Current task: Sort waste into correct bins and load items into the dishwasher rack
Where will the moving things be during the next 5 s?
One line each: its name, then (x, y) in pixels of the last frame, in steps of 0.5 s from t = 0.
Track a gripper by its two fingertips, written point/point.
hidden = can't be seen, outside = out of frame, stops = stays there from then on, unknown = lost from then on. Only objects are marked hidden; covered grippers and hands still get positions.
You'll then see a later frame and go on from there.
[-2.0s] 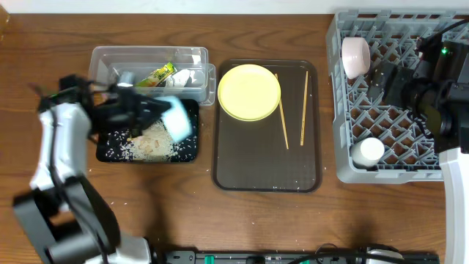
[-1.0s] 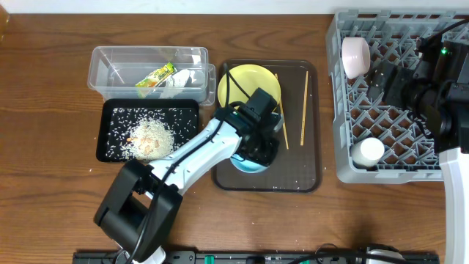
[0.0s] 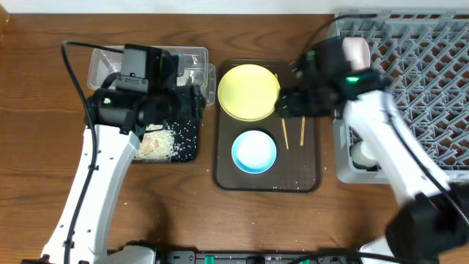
light blue bowl: (254, 152) (250, 150) (271, 123) (337, 88) (424, 54) (388, 71) (383, 79) (369, 88) (361, 98) stops
robot's left gripper: (181, 102)/(205, 101) (170, 103)/(202, 101) stops
robot's right gripper: (276, 109)/(301, 108) (265, 148)/(268, 147) (277, 141)/(277, 141) (404, 88)/(404, 88) (437, 76)/(437, 76) (403, 68)/(403, 68) (396, 72)/(396, 72) (360, 83)/(370, 75) (337, 81)/(361, 67) (267, 68)/(290, 56) (272, 103)/(284, 106)

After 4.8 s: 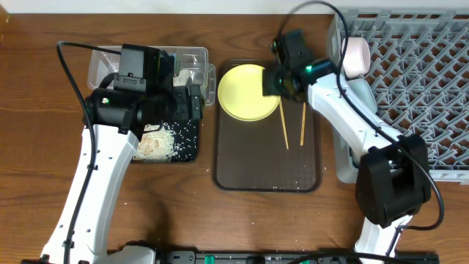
yellow plate: (249, 92) (249, 92) (249, 100) (255, 95) (360, 35) (393, 33) (400, 46) (397, 51) stops
robot's right gripper: (264, 85)/(282, 86) (272, 111)/(282, 114) (275, 116)/(279, 117) (281, 111)/(281, 111) (410, 21)/(410, 21) (468, 37)/(468, 37) (434, 46)/(434, 46) (401, 52)/(428, 51) (352, 37)/(393, 38) (266, 78)/(297, 77) (273, 101)/(289, 102)

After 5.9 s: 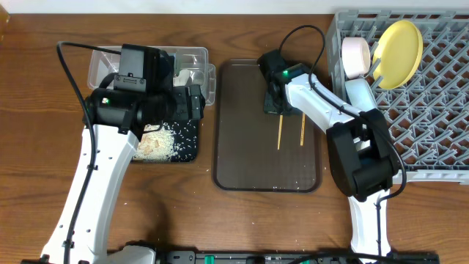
wooden chopstick: (281, 112) (335, 109) (389, 105) (402, 111) (389, 122) (381, 129) hidden hidden hidden hidden hidden
wooden chopstick: (304, 109) (304, 109) (304, 109) (304, 109) (304, 109) (304, 109) (304, 109) (304, 109) (304, 109) (305, 109) (305, 97)
robot's right gripper: (283, 109)/(283, 109) (293, 97)/(293, 97) (389, 85)/(389, 85) (411, 111)/(411, 111) (391, 118)/(408, 117) (355, 80)/(373, 80) (296, 89)/(311, 88) (296, 117)/(307, 117) (300, 125)/(309, 125) (305, 131)/(305, 131) (305, 124)/(305, 124)

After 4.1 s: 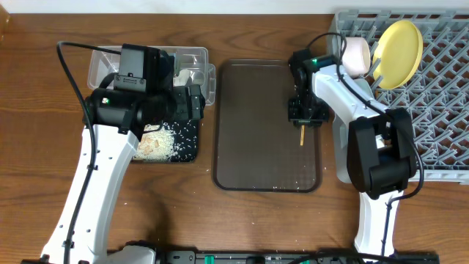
wooden chopstick: (304, 109) (305, 109) (305, 95) (355, 64) (424, 66) (400, 102) (387, 119) (383, 123) stops
robot's right gripper: (301, 127)/(309, 128) (305, 130)/(305, 130) (306, 116)/(306, 116) (359, 94)/(359, 94) (422, 100)/(422, 100) (410, 121)/(410, 121) (395, 126)/(412, 125) (385, 90)/(430, 89) (396, 103)/(450, 98) (389, 105)/(443, 98) (345, 143)/(388, 133)

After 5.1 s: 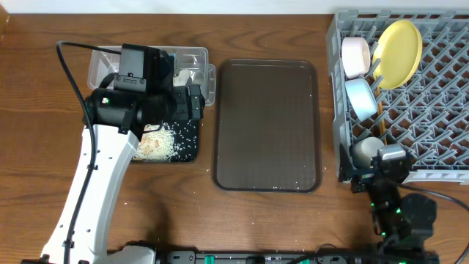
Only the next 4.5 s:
robot's left gripper: (169, 103)/(204, 101) (169, 103)/(204, 101) (169, 103)/(204, 101) (169, 103)/(204, 101) (161, 92)/(198, 93) (136, 129)/(174, 132) (137, 142)/(174, 146) (140, 149)/(175, 151) stops
robot's right gripper: (342, 145)/(384, 137) (336, 154)/(376, 147) stops

